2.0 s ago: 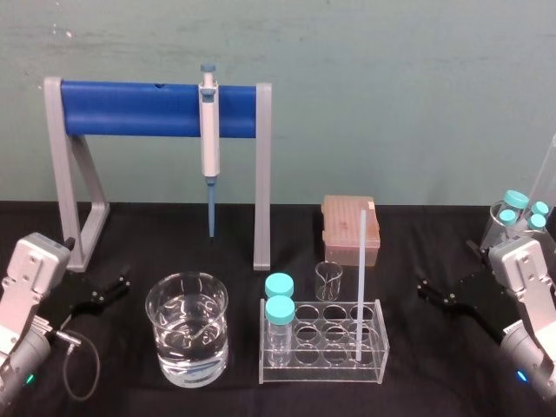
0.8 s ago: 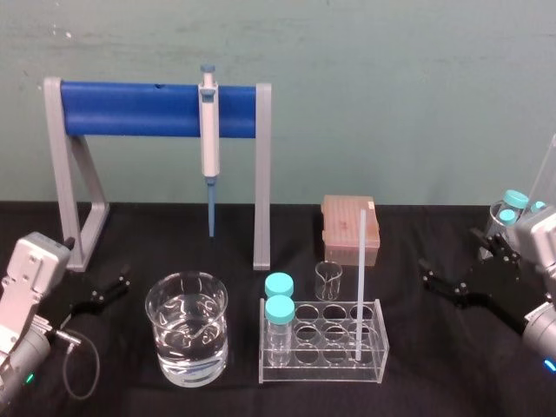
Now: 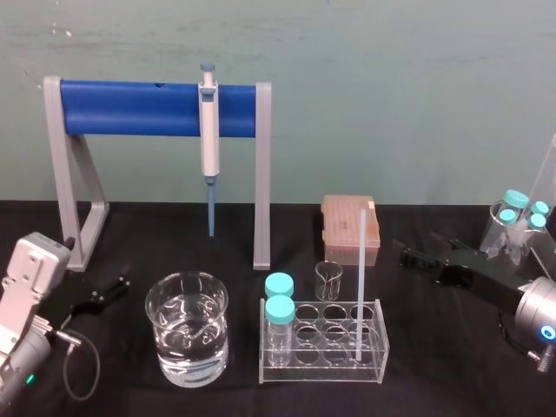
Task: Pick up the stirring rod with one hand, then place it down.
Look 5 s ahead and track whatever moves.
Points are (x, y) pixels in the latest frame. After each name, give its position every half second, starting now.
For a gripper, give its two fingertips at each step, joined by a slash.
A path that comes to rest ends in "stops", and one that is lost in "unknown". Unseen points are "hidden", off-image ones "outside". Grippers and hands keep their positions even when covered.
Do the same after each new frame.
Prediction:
white stirring rod: (361, 285) (361, 285) (361, 285) (361, 285) (361, 285) (361, 284) (362, 284) (365, 275) (369, 255) (373, 236) (376, 224)
robot's right gripper: (390, 243)/(425, 238) (371, 253)/(400, 251) (365, 252)/(393, 249) (348, 251)/(376, 248) (337, 252)/(365, 249) (341, 251)/(359, 249) (355, 251)/(359, 250) (354, 246)/(357, 245) (349, 234)/(352, 232) (357, 217)/(360, 214) (371, 190)/(374, 187)

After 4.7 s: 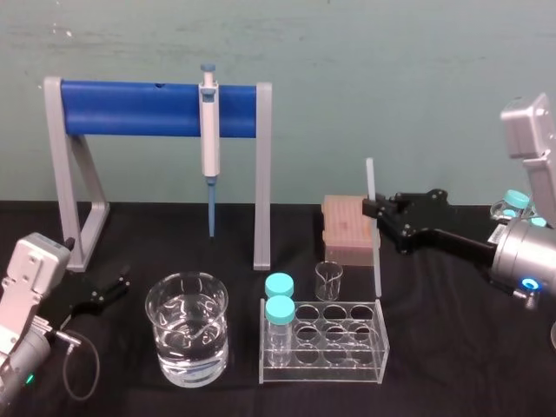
white stirring rod: (374, 228) (378, 222) (381, 216) (383, 212) stops
robot's right gripper: (363, 202)/(366, 199) (375, 185)/(378, 182) stops

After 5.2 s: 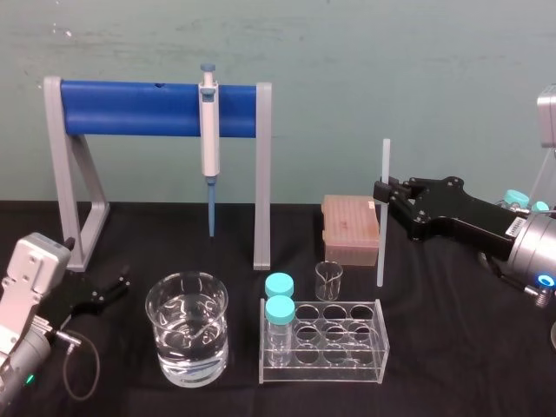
white stirring rod: (383, 212) (383, 212) (379, 222) (376, 232) (371, 243) (365, 255) (360, 273) (360, 280) (351, 286) stops
robot's right gripper: (375, 185)/(378, 183) (375, 185)/(378, 183) (376, 184)/(379, 181) (371, 208)/(373, 205) (364, 218)/(367, 215) (357, 232)/(360, 229) (352, 249)/(354, 246) (348, 257)/(351, 255) (339, 256)/(350, 245) (342, 246)/(368, 220) (392, 233)/(438, 212)

